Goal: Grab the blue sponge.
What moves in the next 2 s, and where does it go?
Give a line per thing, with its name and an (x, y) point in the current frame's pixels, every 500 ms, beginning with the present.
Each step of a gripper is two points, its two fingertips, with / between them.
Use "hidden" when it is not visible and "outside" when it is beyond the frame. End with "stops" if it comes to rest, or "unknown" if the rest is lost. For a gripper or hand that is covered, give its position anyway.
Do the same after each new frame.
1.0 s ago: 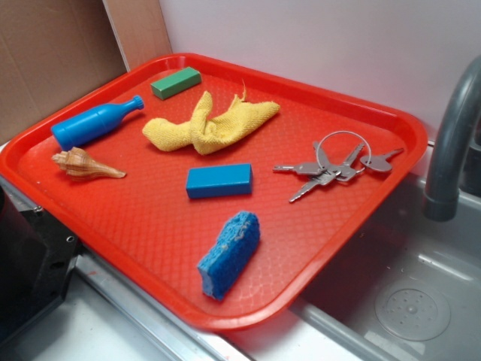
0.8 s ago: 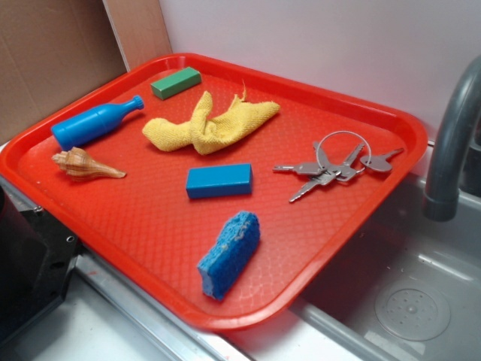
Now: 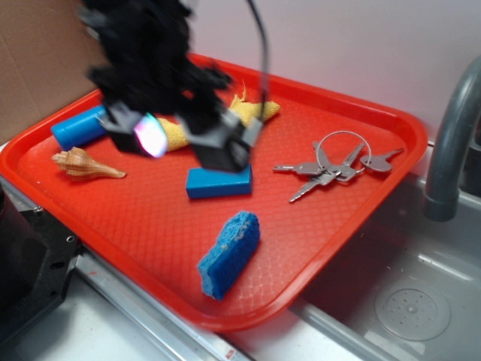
blue sponge: (229, 255) (229, 255) (221, 252) (181, 162) (90, 38)
robot's right gripper: (150, 158)/(215, 170) (213, 244)/(274, 267) (201, 262)/(248, 290) (173, 182)/(195, 195) (87, 58)/(106, 62)

